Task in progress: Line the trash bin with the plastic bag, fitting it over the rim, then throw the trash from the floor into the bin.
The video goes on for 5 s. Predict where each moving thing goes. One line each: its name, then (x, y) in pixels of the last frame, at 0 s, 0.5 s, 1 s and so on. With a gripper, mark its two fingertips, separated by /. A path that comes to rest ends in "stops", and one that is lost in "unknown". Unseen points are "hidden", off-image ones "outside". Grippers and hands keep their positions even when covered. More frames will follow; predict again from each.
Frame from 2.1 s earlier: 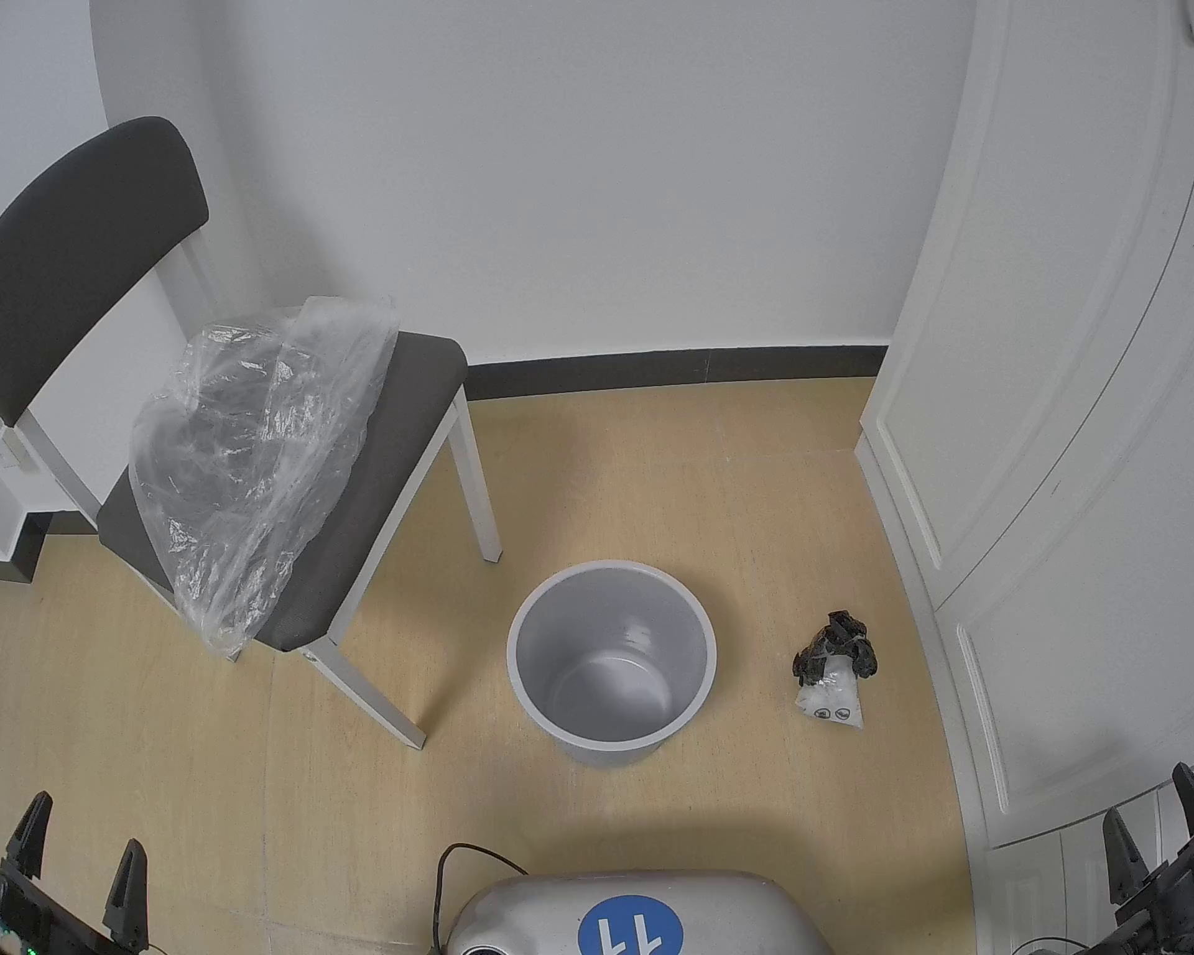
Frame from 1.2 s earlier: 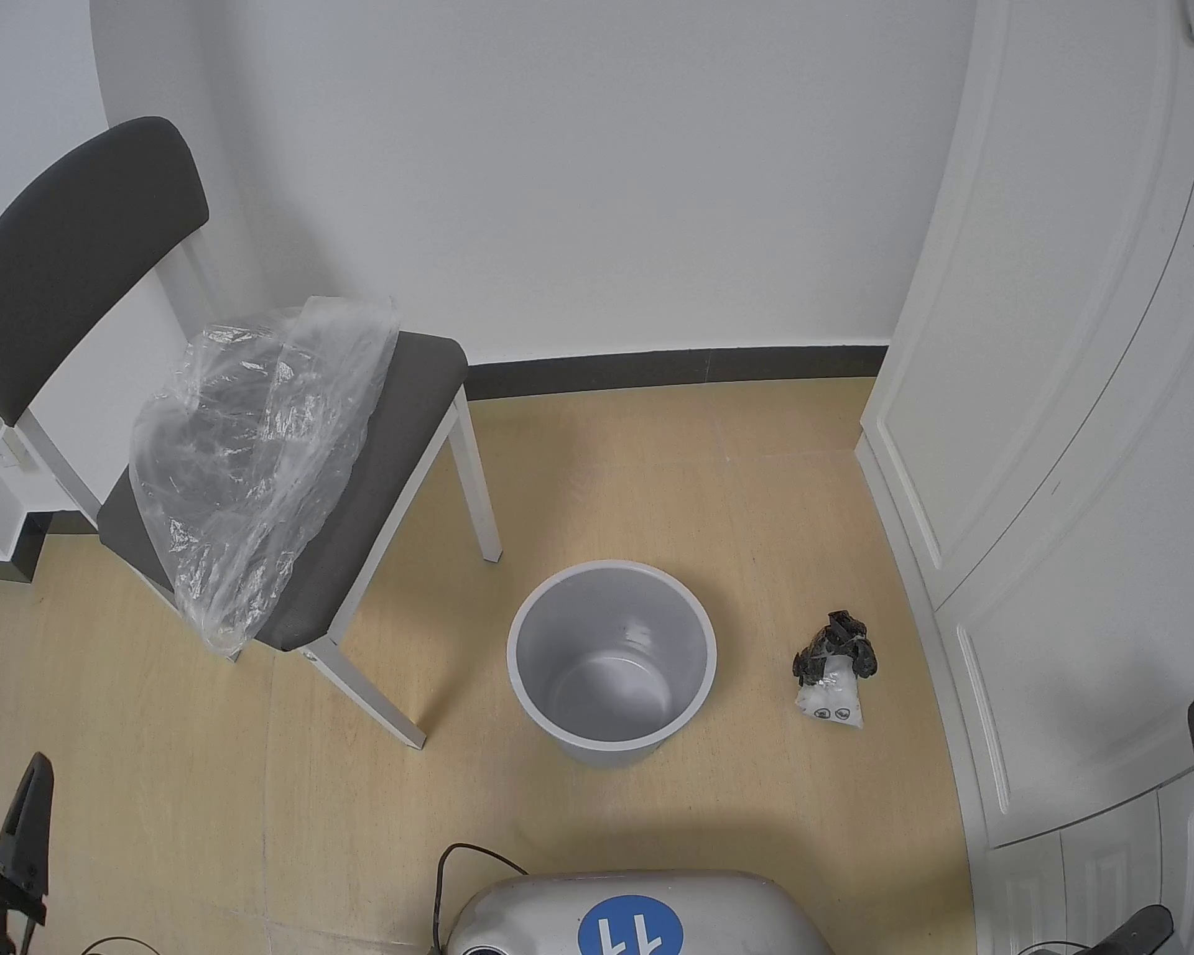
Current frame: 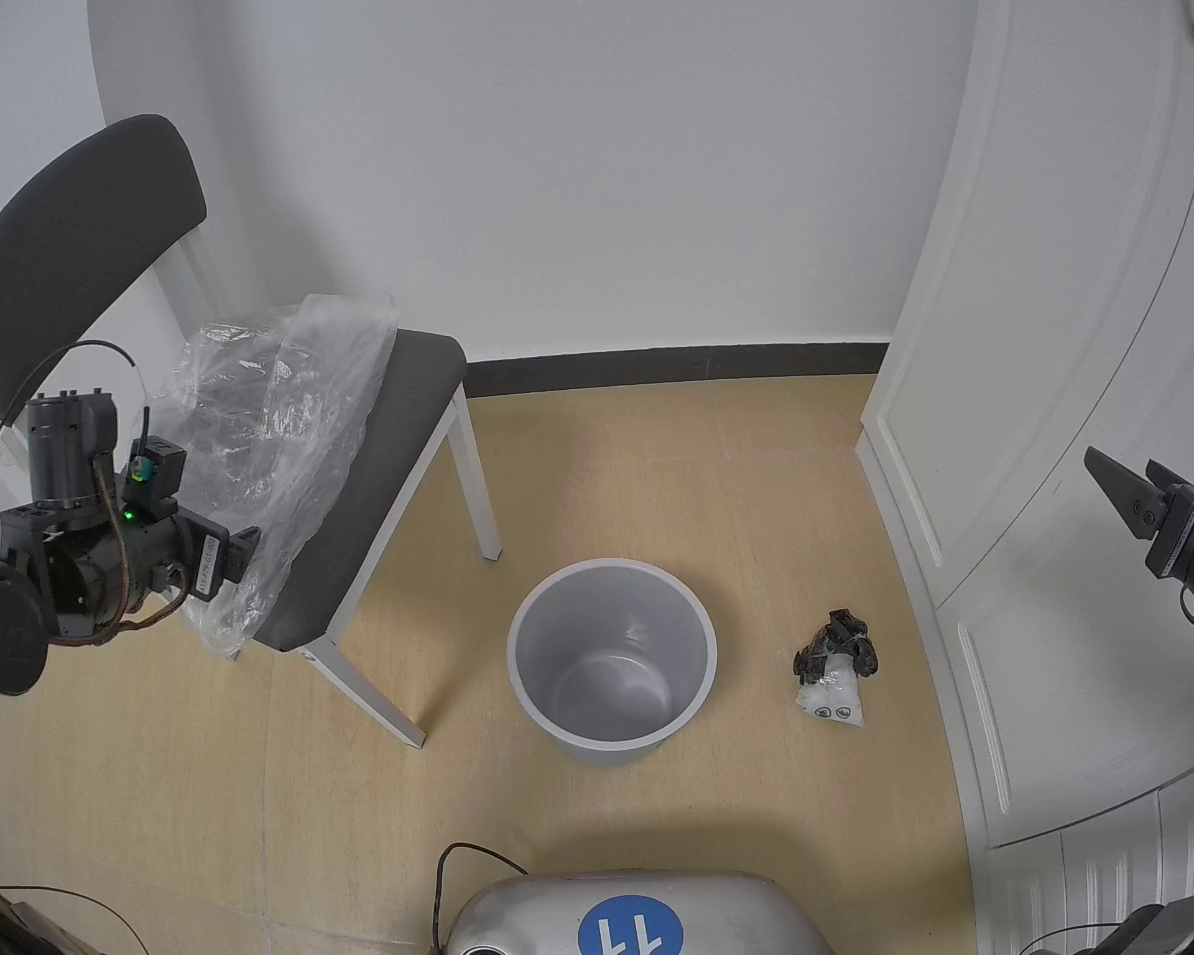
robot's left gripper: (163, 493)/(254, 537) (180, 489)/(266, 530) (187, 489)/(269, 537) (184, 491)/(264, 543) (154, 449)/(233, 502) (135, 426)/(217, 483) (192, 450)/(273, 510) (204, 452)/(282, 509) (197, 449)/(272, 506) (174, 428)/(250, 484) (173, 431)/(233, 476)

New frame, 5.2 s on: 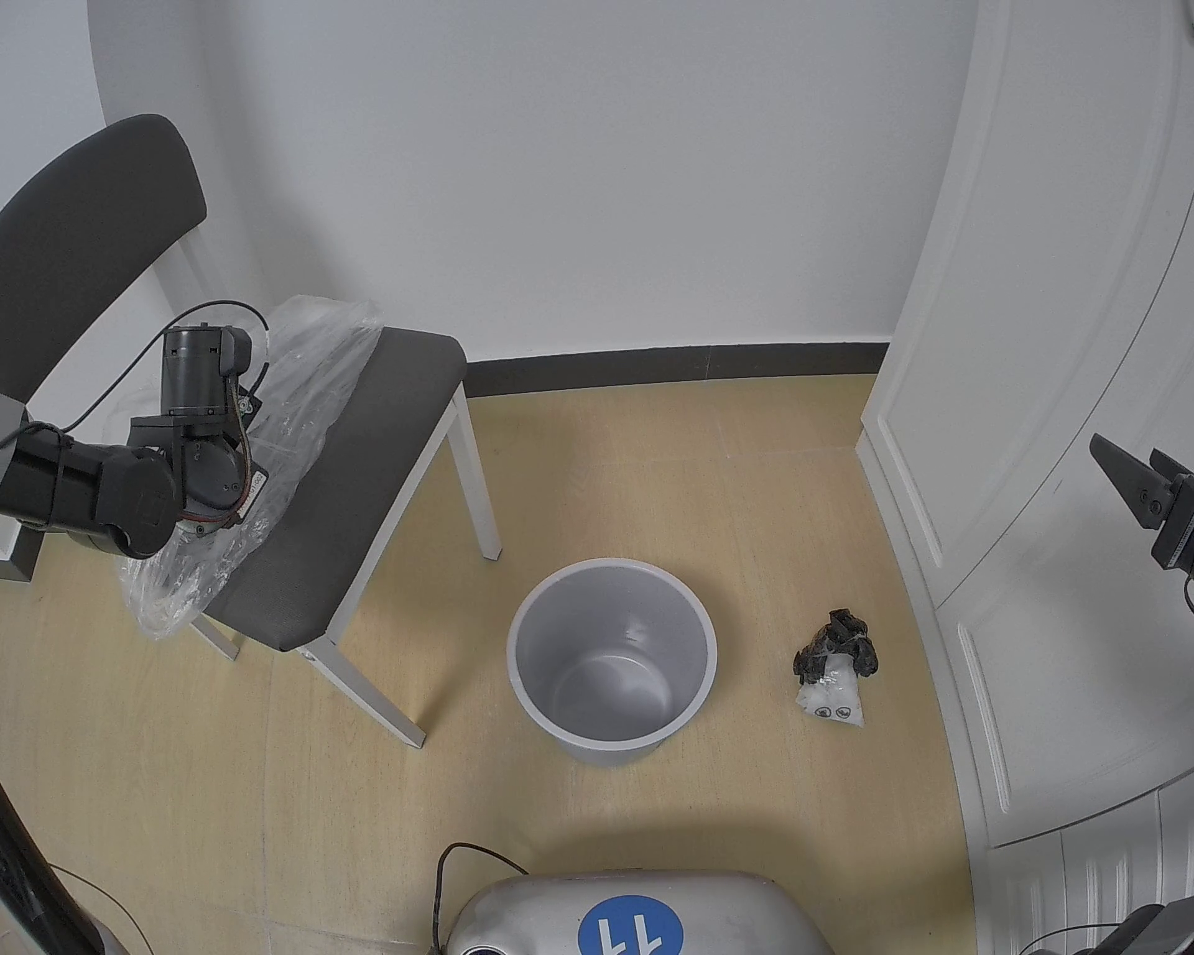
clear plastic bag: (235, 444) (239, 440) (284, 440) (383, 429) (483, 409) (579, 360) (650, 343) (702, 338) (726, 352) (731, 341) (736, 329)
robot's left gripper: (203, 455)/(213, 463) (220, 441)/(224, 444) (264, 375)/(269, 378) (361, 297)/(367, 299) (463, 194)/(471, 194) (561, 147)/(569, 147) (660, 92)/(669, 91) (720, 68)/(730, 67) (756, 35)/(767, 33) (779, 21)/(792, 20) outside
robot's right gripper: (1097, 442)/(1153, 456) (1071, 450)/(1129, 465) (1013, 492)/(1076, 497) (981, 529)/(1045, 526) (898, 623)/(970, 607) (812, 640)/(891, 635) (769, 606)/(848, 624) (732, 583)/(808, 611) (715, 606)/(793, 630) (685, 630)/(767, 647) (691, 610)/(773, 633)

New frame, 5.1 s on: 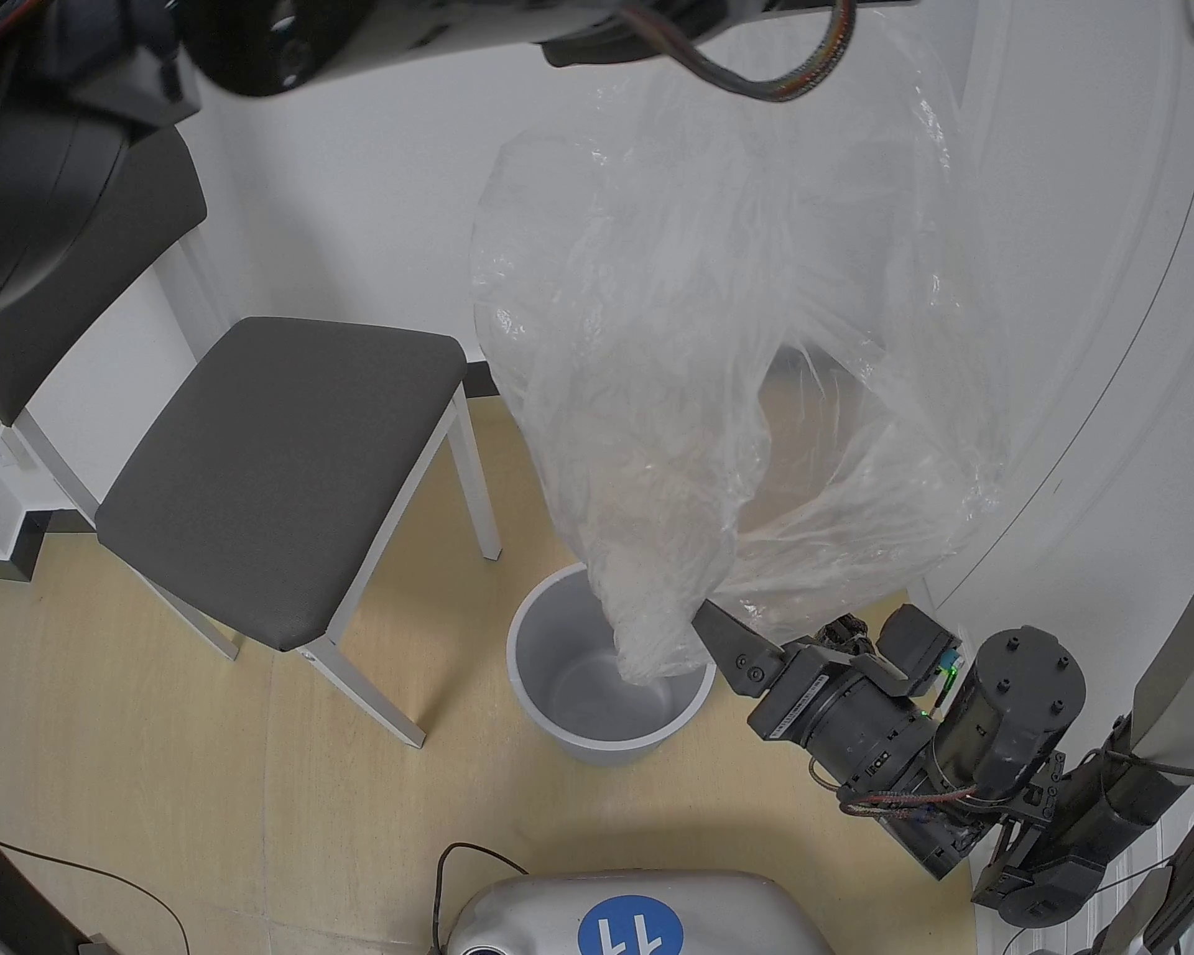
clear plastic bag: (737, 326) (737, 308) (737, 302) (745, 295) (739, 292) (732, 292) (726, 321) (695, 384) (662, 453) (657, 516) (657, 601)
robot's left gripper: outside outside outside outside outside outside outside (503, 214)/(511, 211) (383, 358)/(389, 356) (362, 472)/(368, 471) (358, 521)/(364, 520)
robot's right gripper: (694, 602)/(775, 626) (670, 628)/(756, 650) (686, 588)/(767, 621) (681, 584)/(760, 621) (678, 579)/(756, 617) (680, 590)/(749, 623) (738, 578)/(742, 580) (822, 531)/(826, 533) (905, 523)/(909, 525) (937, 545)/(942, 545) (950, 619)/(955, 618)

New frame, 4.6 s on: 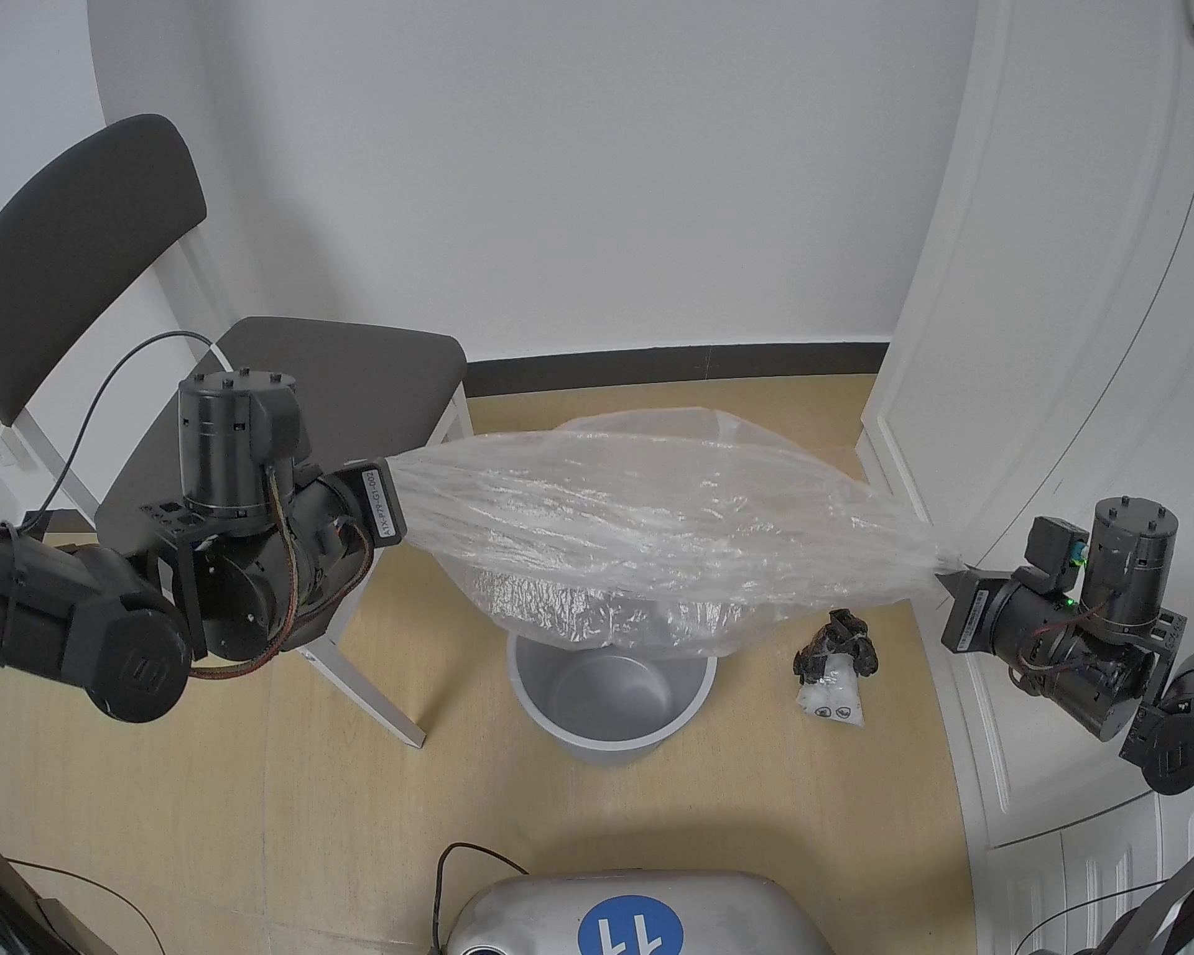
clear plastic bag: (657, 528) (657, 619) (662, 581) (700, 575) (681, 564) (646, 552) (628, 549) (623, 542) (636, 545) (638, 574) (627, 614)
robot's left gripper: (359, 484)/(365, 483) (358, 526)/(364, 525) (424, 459)/(430, 458) (560, 517)/(566, 517) (538, 530)/(544, 531) (392, 483)/(398, 484) (360, 464)/(365, 465) (356, 463)/(361, 463) (422, 424)/(427, 424) (498, 506)/(503, 508) (476, 509)/(482, 510)
robot's right gripper: (942, 566)/(946, 566) (951, 622)/(956, 621) (904, 593)/(908, 591) (801, 525)/(805, 523) (778, 560)/(783, 558) (886, 554)/(890, 552) (905, 565)/(909, 562) (904, 569)/(908, 566) (851, 535)/(855, 533) (807, 553)/(810, 550) (768, 580)/(771, 577)

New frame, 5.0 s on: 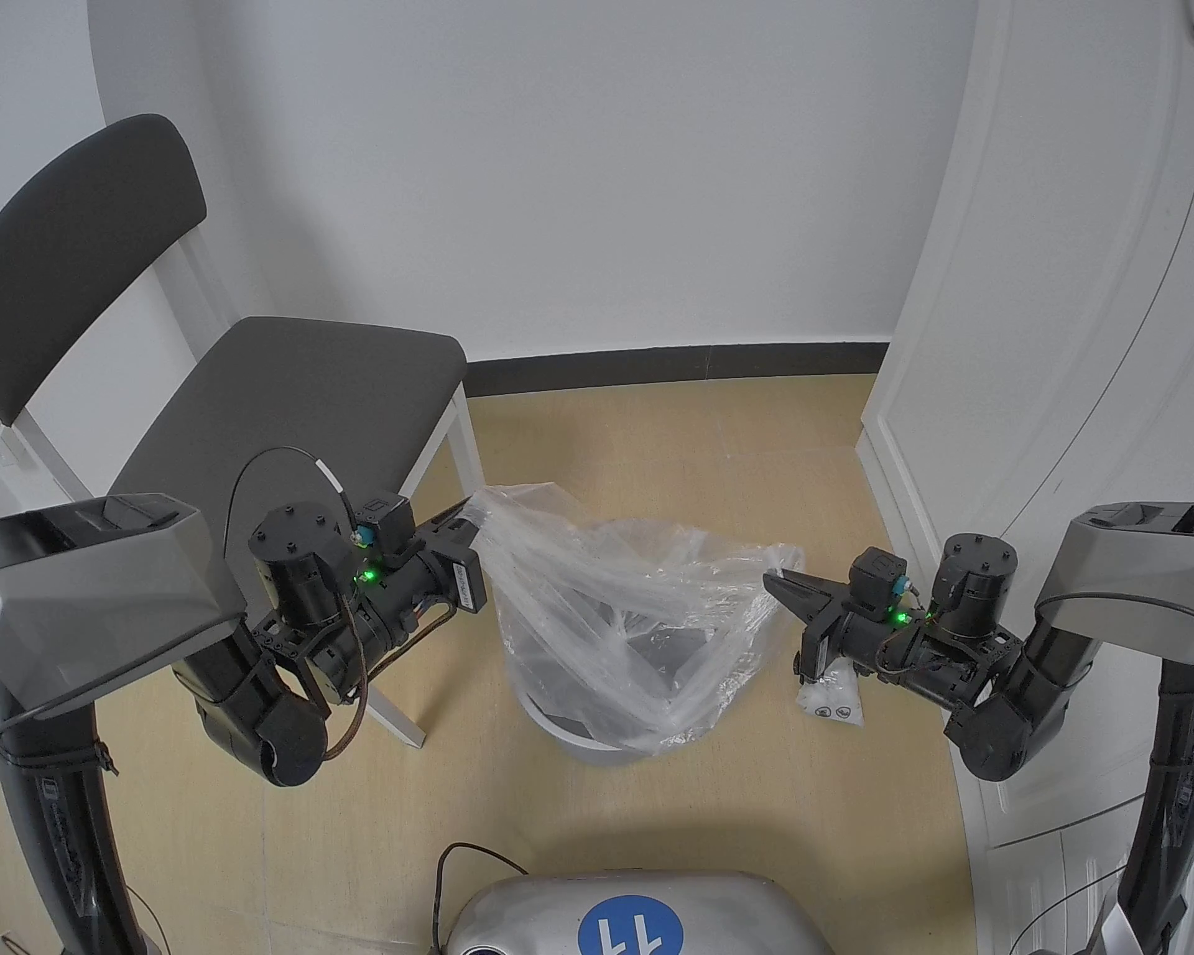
clear plastic bag: (627, 614) (622, 607) (626, 620) (623, 625) (624, 632) (626, 645) (637, 652) (635, 668) (631, 677) (627, 684) (624, 690)
robot's left gripper: (476, 509)/(482, 510) (472, 520)/(477, 521) (474, 554)/(478, 554) (432, 584)/(436, 584) (416, 606)/(420, 606) (416, 620)/(420, 621) (444, 651)/(449, 653) (432, 685)/(436, 687) (422, 693)/(427, 695) (427, 714)/(431, 717) (424, 710)/(428, 712)
robot's right gripper: (768, 580)/(771, 577) (756, 570)/(759, 568) (745, 599)/(748, 597) (777, 629)/(780, 626) (818, 657)/(821, 654) (827, 686)/(830, 683) (820, 692)/(823, 689) (826, 696)/(828, 693) (833, 704)/(835, 701) (815, 734)/(817, 730) (815, 733)/(817, 729)

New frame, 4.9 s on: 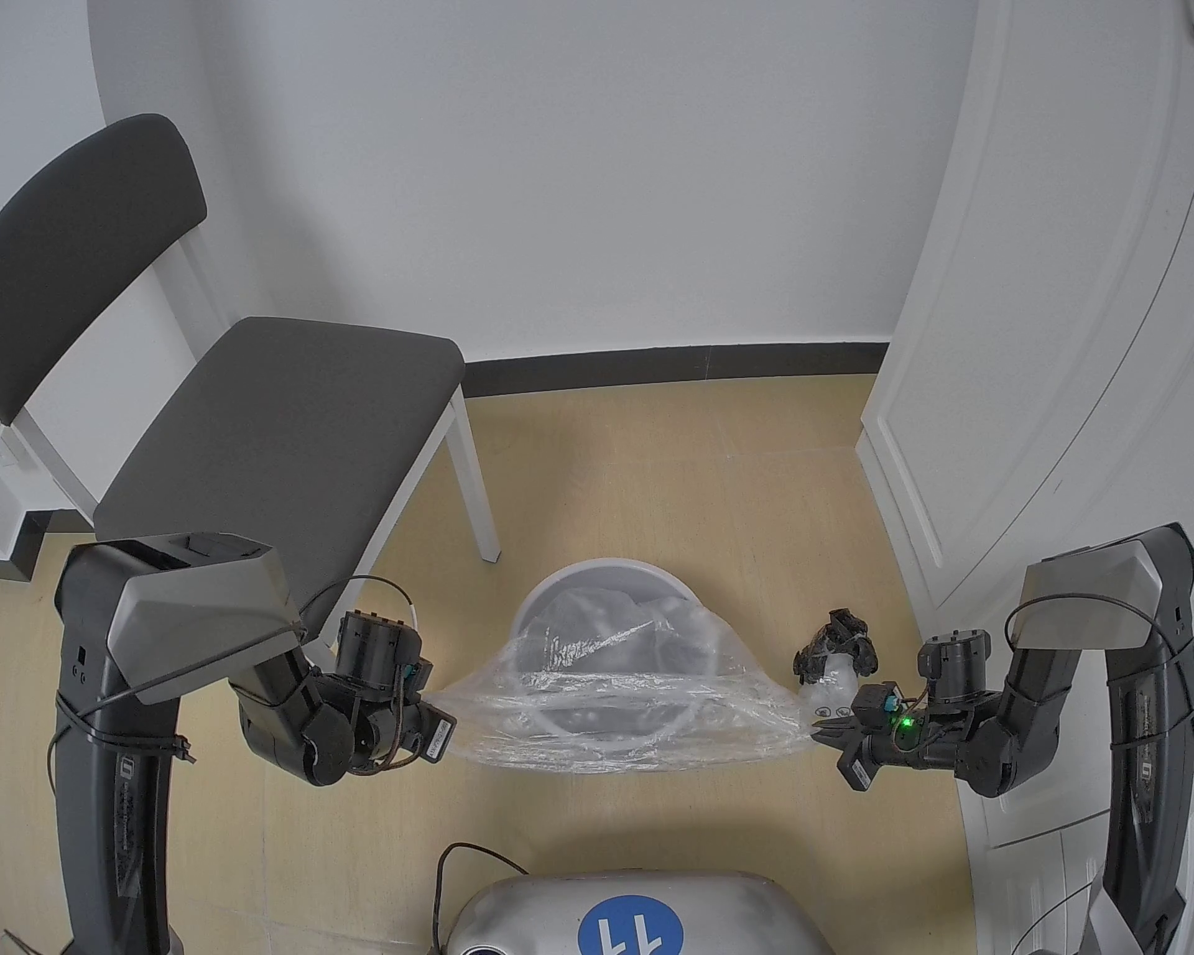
robot's left gripper: (423, 710)/(427, 712) (429, 707)/(433, 709) (427, 727)/(431, 730) (410, 736)/(414, 738) (411, 738)/(414, 740) (419, 710)/(423, 712) (434, 704)/(438, 707) (412, 687)/(416, 689) (432, 688)/(437, 690) (432, 691)/(436, 694) (442, 685)/(446, 687)
robot's right gripper: (814, 734)/(816, 730) (819, 728)/(822, 724) (829, 738)/(831, 735) (837, 743)/(839, 739) (831, 743)/(833, 739) (826, 731)/(828, 728) (807, 704)/(809, 700) (786, 706)/(789, 703) (788, 717)/(791, 714) (791, 732)/(813, 699) (794, 734)/(834, 662)

